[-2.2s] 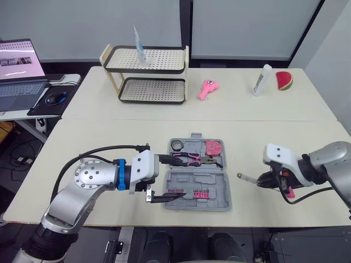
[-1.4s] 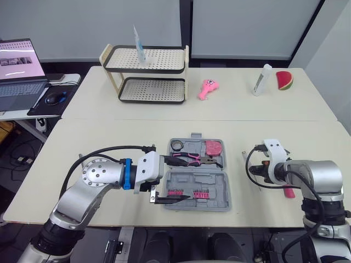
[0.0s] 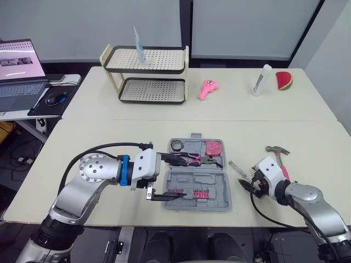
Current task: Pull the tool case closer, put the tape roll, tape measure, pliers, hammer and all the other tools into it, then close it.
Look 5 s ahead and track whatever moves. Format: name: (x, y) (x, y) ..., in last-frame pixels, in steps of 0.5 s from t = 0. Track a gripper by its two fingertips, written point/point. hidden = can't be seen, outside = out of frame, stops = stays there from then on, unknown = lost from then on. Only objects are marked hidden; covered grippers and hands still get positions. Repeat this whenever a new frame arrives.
clear voltage tester screwdriver: (243, 176) (243, 176) (249, 171) (223, 171) (199, 178) (192, 176) stops
left gripper: (186, 161)/(187, 195) (186, 161)/(187, 194) (168, 156)/(170, 187) (146, 164)/(149, 193) (147, 168)/(149, 197) (149, 169)/(152, 198) (149, 169)/(152, 198) (149, 168)/(152, 197) (121, 175)/(131, 195) (86, 183)/(103, 193) (51, 191)/(76, 191)
right gripper: (253, 168)/(238, 180) (246, 172)/(240, 177) (250, 168)/(247, 172) (224, 169)/(223, 173) (199, 176)/(198, 180) (190, 174)/(189, 178) (189, 173)/(189, 176) (188, 172)/(188, 175) (217, 175)/(216, 178) (254, 179)/(251, 182) (290, 183)/(286, 186)

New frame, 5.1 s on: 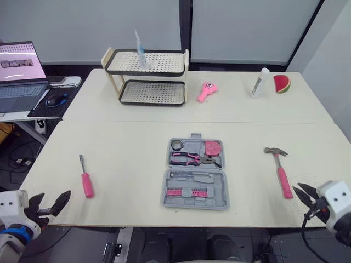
pink-handled hammer: (281, 171) (281, 171) (281, 171) (281, 171) (281, 171) (281, 171) (281, 171) (285, 172) (277, 175) (262, 181) (252, 183)
left gripper: (44, 193)/(71, 190) (48, 199)/(74, 198) (52, 206)/(78, 206) (60, 196)/(84, 203) (146, 147)/(157, 170) (185, 144)/(192, 173) (188, 147)/(194, 176) (187, 146)/(194, 175) (182, 149)/(188, 179) (175, 154)/(181, 183) (175, 158)/(180, 188)
right gripper: (298, 184)/(293, 187) (306, 189)/(291, 194) (315, 194)/(290, 201) (313, 185)/(288, 195) (299, 154)/(276, 163) (286, 149)/(272, 159) (282, 155)/(273, 158) (278, 157)/(274, 159) (271, 160)/(267, 162) (258, 165)/(253, 167) (249, 166)/(244, 169)

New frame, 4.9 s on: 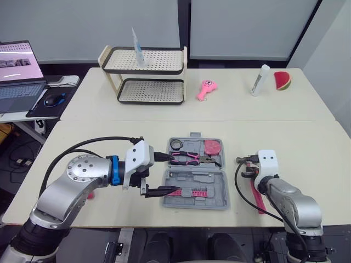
pink-handled hammer: (253, 184) (248, 180) (248, 180) (248, 180) (248, 180) (248, 180) (251, 182) (264, 184) (271, 175) (258, 173) (241, 162)
left gripper: (175, 158)/(180, 188) (175, 159)/(181, 188) (175, 161)/(180, 190) (176, 160)/(182, 189) (181, 160)/(187, 189) (185, 161)/(192, 191) (185, 160)/(192, 190) (185, 154)/(192, 185) (185, 154)/(190, 186) (188, 156)/(191, 189) (190, 156)/(193, 188)
right gripper: (250, 167)/(246, 169) (243, 164)/(239, 166) (254, 155)/(244, 166) (245, 156)/(257, 172) (240, 164)/(253, 166) (243, 164)/(248, 165) (250, 168)/(255, 169) (267, 172)/(270, 174) (278, 180)/(275, 184) (264, 181)/(260, 185) (251, 165)/(245, 170)

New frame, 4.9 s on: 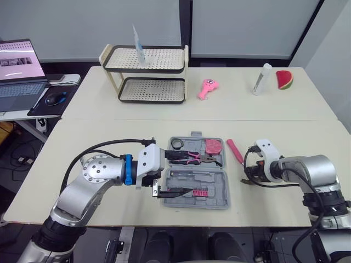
pink-handled hammer: (241, 162) (241, 162) (241, 162) (243, 161) (252, 156) (221, 175) (201, 182) (196, 182) stops
left gripper: (190, 157)/(194, 190) (188, 152)/(191, 184) (187, 156)/(190, 188) (184, 160)/(186, 192) (159, 156)/(163, 186) (140, 170)/(140, 202) (144, 174)/(143, 205) (145, 175)/(143, 207) (146, 174)/(145, 205) (147, 173)/(146, 204) (148, 171)/(147, 202)
right gripper: (248, 167)/(245, 170) (260, 159)/(245, 168) (254, 165)/(242, 171) (251, 165)/(246, 169) (260, 159)/(257, 163) (232, 174)/(231, 179) (214, 180)/(214, 185) (209, 180)/(208, 184) (207, 177)/(206, 183) (203, 171)/(202, 182) (198, 176)/(197, 182)

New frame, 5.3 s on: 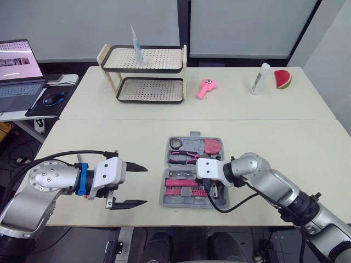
pink-handled screwdriver: (86, 179) (86, 179) (86, 179) (86, 179) (86, 179) (86, 179) (86, 179) (86, 179) (86, 178) (88, 176) (103, 173)
left gripper: (148, 170)/(148, 201) (149, 173)/(149, 203) (113, 154)/(126, 174) (61, 175)/(84, 179) (45, 203)/(69, 201) (48, 201)/(72, 198) (53, 193)/(77, 187) (63, 179)/(88, 174) (74, 176)/(90, 173) (84, 176)/(92, 175) (98, 174)/(106, 175)
right gripper: (195, 179)/(195, 182) (195, 180)/(195, 183) (217, 156)/(217, 159) (266, 165)/(261, 172) (286, 180)/(274, 194) (275, 167)/(262, 188) (225, 149)/(227, 180) (217, 147)/(218, 177) (217, 150)/(218, 180) (217, 154)/(219, 184) (219, 157)/(220, 187)

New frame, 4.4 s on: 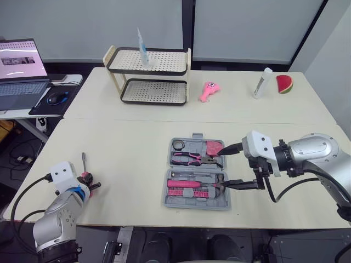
pink-handled screwdriver: (86, 177) (96, 172) (129, 176) (130, 176) (130, 176) (129, 176) (125, 175) (168, 189) (186, 196) (194, 200) (195, 201)
left gripper: (83, 176)/(90, 175) (91, 174)/(100, 174) (125, 175)/(132, 180) (125, 172)/(134, 181) (124, 170)/(136, 182) (124, 170)/(135, 181) (122, 172)/(130, 178) (161, 184)/(164, 193) (182, 191)/(184, 201) (193, 196)/(195, 204) (194, 197)/(196, 206)
right gripper: (217, 153)/(218, 184) (218, 157)/(220, 187) (219, 157)/(220, 187) (219, 158)/(220, 188) (219, 158)/(219, 188) (219, 158)/(219, 188) (219, 158)/(219, 188) (236, 175)/(239, 208) (241, 182)/(246, 216) stops

